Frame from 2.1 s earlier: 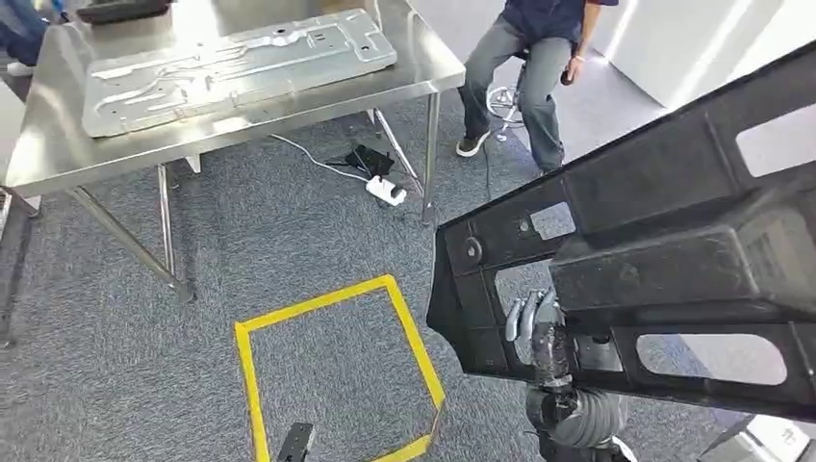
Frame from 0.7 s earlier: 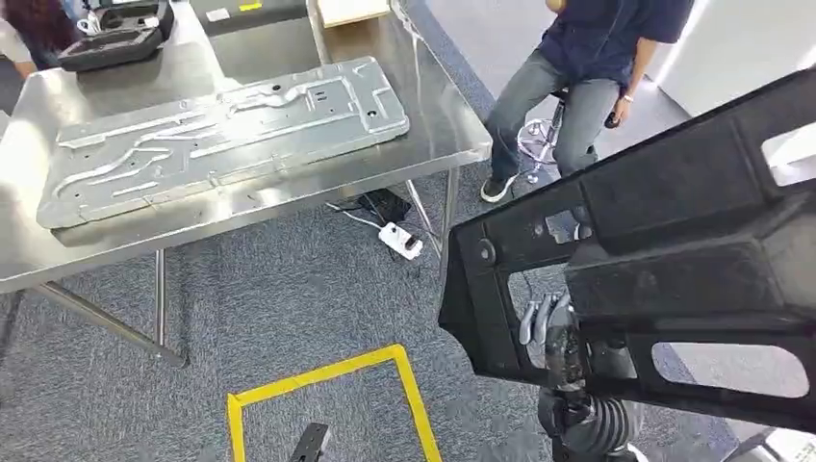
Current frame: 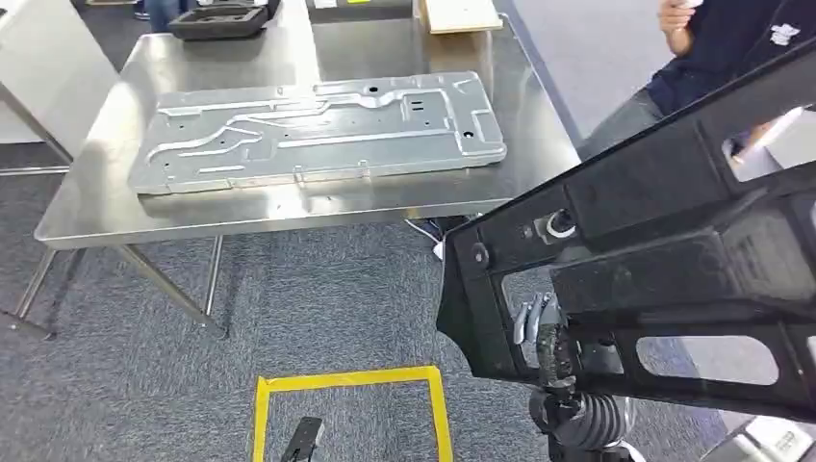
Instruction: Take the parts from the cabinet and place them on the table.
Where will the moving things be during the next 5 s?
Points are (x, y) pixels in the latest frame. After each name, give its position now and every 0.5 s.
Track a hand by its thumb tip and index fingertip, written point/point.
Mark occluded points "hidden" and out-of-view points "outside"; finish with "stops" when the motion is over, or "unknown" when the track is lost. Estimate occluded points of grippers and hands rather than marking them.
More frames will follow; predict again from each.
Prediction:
right robot hand: (551, 328)/(551, 296) (547, 323)/(546, 292) (544, 319)/(544, 288) (535, 317)/(535, 286) (525, 319)/(523, 288) (523, 320)/(522, 290) (526, 324)/(524, 293) (529, 324)/(527, 294) stops
human hand on the left: (690, 3)/(685, 9) (753, 18)/(754, 27) (781, 26)/(787, 38) (787, 22)/(793, 33) outside outside outside outside (640, 18)/(631, 29) (648, 12)/(637, 22) (651, 12)/(639, 17)
human hand on the right: outside outside outside outside outside outside outside outside (745, 115)/(736, 121) (743, 128)/(734, 137) (715, 129)/(705, 137)

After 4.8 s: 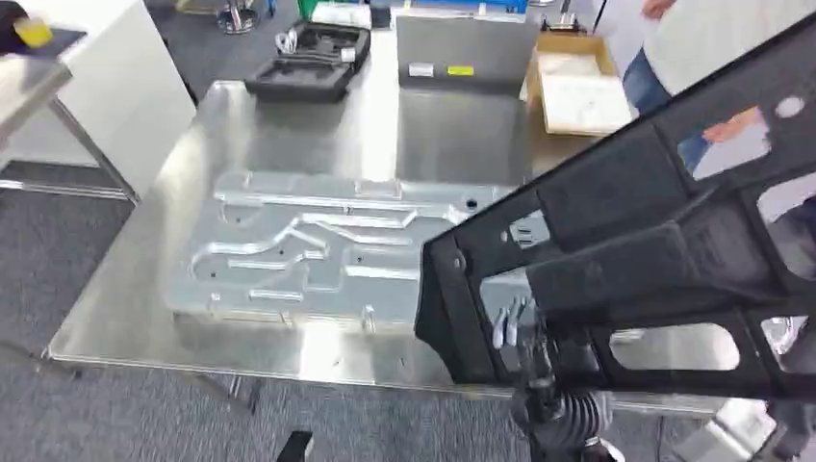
black plastic license plate bracket: (646, 249) (646, 241) (614, 148) (479, 174) (542, 180) (598, 224) (578, 242) (564, 241) (556, 220) (549, 198) (550, 173)
right robot hand: (532, 327)/(529, 297) (533, 320)/(530, 293) (568, 253)/(581, 222) (586, 241)/(581, 168) (586, 224)/(591, 158) (614, 240)/(614, 186) (600, 242)/(614, 175) (625, 244)/(634, 180) (693, 249)/(679, 203) (761, 253)/(724, 226) (729, 292)/(683, 265)
human hand on the left: (659, 12)/(646, 17) (634, 12)/(623, 18) (787, 154)/(781, 148) (768, 180)/(752, 171) (739, 164)/(727, 157) (762, 177)/(748, 168) outside outside outside outside (754, 164)/(737, 173)

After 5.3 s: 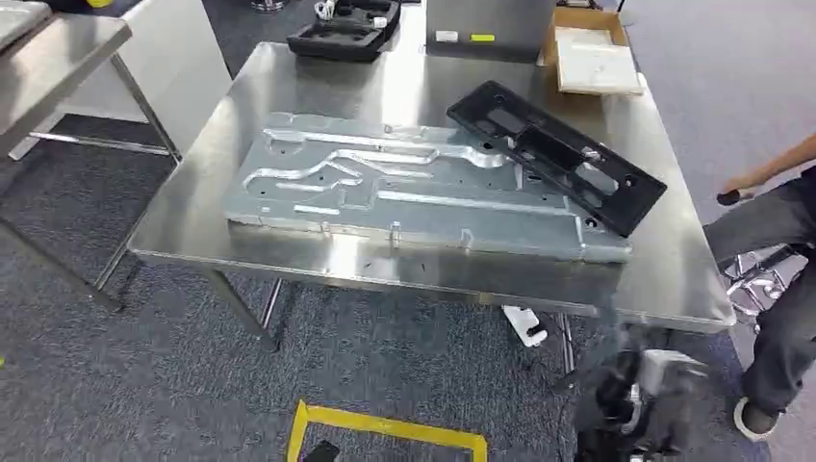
black plastic license plate bracket: (556, 157) (537, 122) (531, 101) (527, 82) (566, 70) (613, 69) (700, 97) (765, 104) hidden hidden hidden
right robot hand: (650, 334)/(607, 296) (543, 422)/(521, 404) outside outside outside outside outside outside outside outside outside

